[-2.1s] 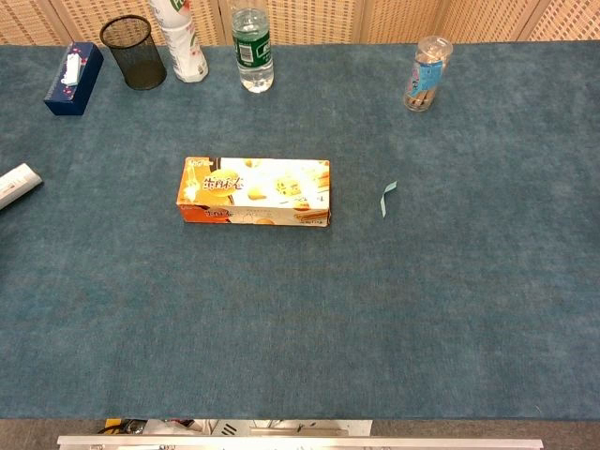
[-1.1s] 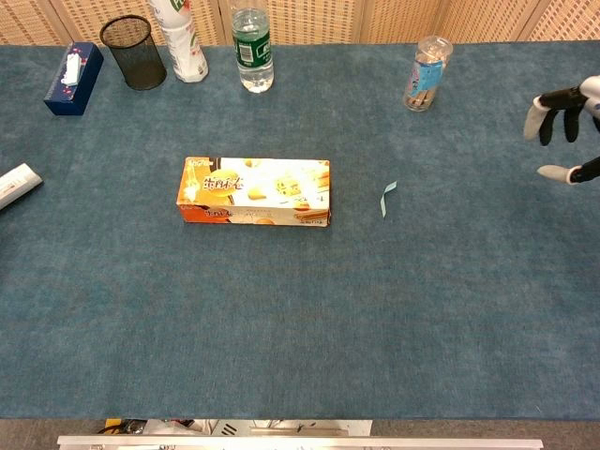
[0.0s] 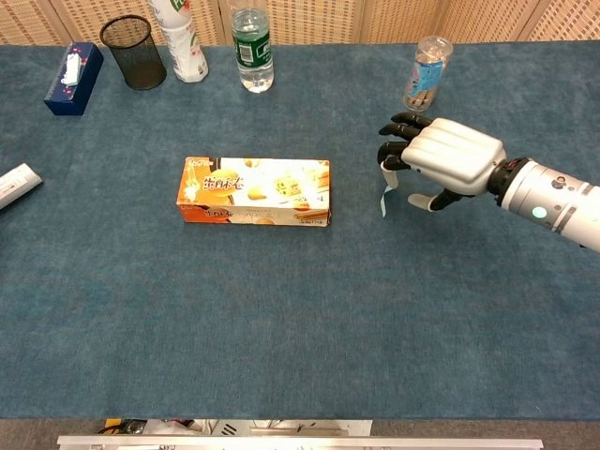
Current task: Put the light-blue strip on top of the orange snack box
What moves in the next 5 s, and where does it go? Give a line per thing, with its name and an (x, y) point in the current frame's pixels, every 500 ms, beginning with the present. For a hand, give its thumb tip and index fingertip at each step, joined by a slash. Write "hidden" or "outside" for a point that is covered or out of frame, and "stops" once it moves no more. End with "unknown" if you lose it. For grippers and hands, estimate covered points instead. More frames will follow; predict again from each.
light-blue strip: (386, 196) (386, 196) (386, 196) (387, 200) (371, 188) (342, 165) (301, 172) (283, 183) stops
five-fingered robot hand: (411, 199)/(394, 185) (397, 202)/(382, 190) (391, 204)/(376, 195) (387, 204)/(379, 200) (367, 190)/(363, 188) (334, 166)/(330, 163) (293, 173)/(289, 168) (279, 181)/(271, 175) (280, 175)/(259, 155) (303, 140)/(285, 124) (332, 114)/(318, 130)

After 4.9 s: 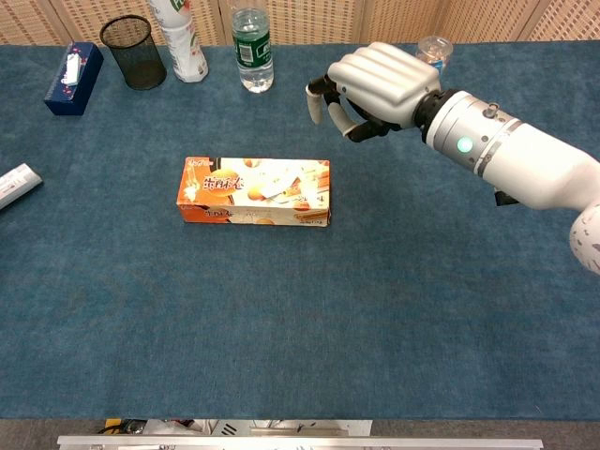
light-blue strip: (280, 183) (280, 183) (280, 183) (281, 183) (290, 178) (286, 182) (288, 177) stops
five-fingered robot hand: (332, 107)/(317, 121) (334, 143)/(323, 166) (307, 157)/(300, 177) (303, 153)/(296, 175) (304, 153)/(298, 176) (299, 148)/(292, 170) (298, 148)/(293, 171) (296, 142)/(289, 163) (294, 151)/(289, 173) (296, 146)/(291, 169) (301, 145)/(295, 168)

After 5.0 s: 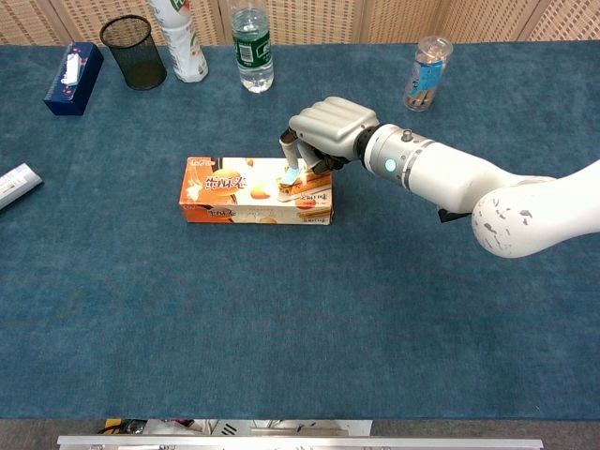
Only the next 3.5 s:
five-fingered robot hand: (301, 145)/(295, 168) (304, 150)/(298, 172) (305, 149)/(298, 172) (303, 150)/(297, 172) (303, 146)/(297, 168) (301, 144)/(296, 166) (346, 114)/(333, 134) (412, 70)/(390, 87)

